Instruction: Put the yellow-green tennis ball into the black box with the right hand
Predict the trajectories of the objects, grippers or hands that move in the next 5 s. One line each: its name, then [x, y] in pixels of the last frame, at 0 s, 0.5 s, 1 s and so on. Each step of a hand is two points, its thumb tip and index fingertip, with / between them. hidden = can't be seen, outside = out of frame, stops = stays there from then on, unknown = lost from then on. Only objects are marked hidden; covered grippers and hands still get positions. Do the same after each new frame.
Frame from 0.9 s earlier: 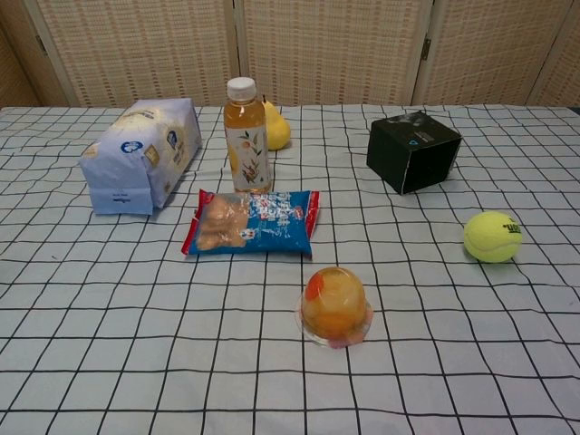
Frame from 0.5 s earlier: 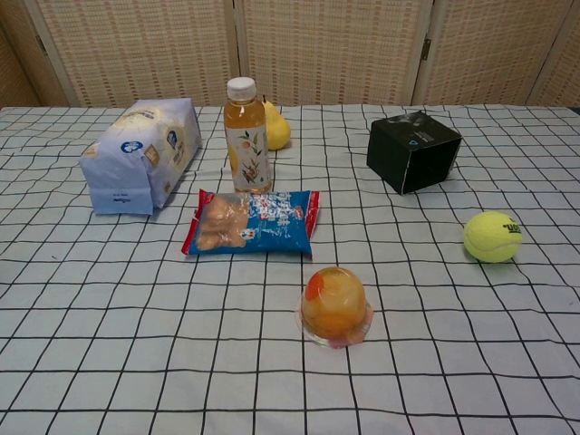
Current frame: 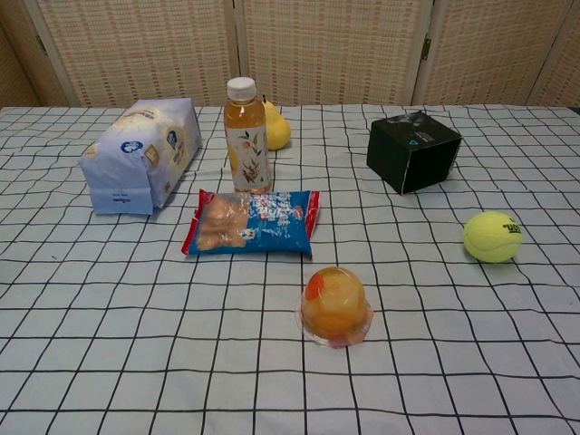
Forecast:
yellow-green tennis ball: [492, 237] [492, 237] [492, 237] [491, 237] [483, 220] [476, 206] [470, 197] [466, 188] [463, 182] [463, 178] [458, 174]
right robot hand: outside outside [538, 290]/[528, 293] [516, 281]/[506, 279] [505, 269]/[495, 267] [506, 254]/[496, 254] [504, 244]/[494, 243] [496, 233]/[486, 234] [485, 224]/[475, 225] [474, 210]/[465, 211] [458, 201]/[450, 202]

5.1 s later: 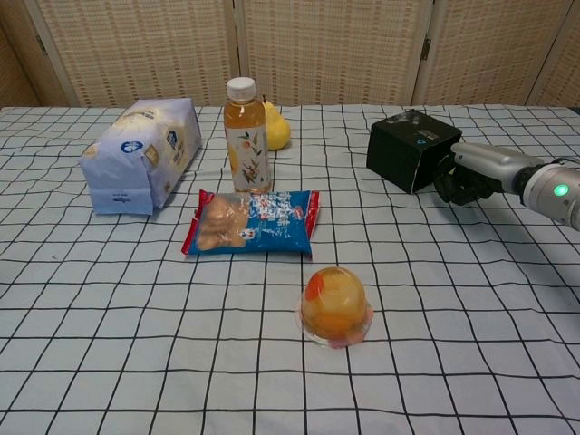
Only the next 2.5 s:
right robot hand: [455, 199]/[447, 200] [454, 198]/[446, 200] [473, 191]/[465, 193] [475, 206]/[456, 183] [467, 222]/[441, 167] [478, 214]/[448, 149]

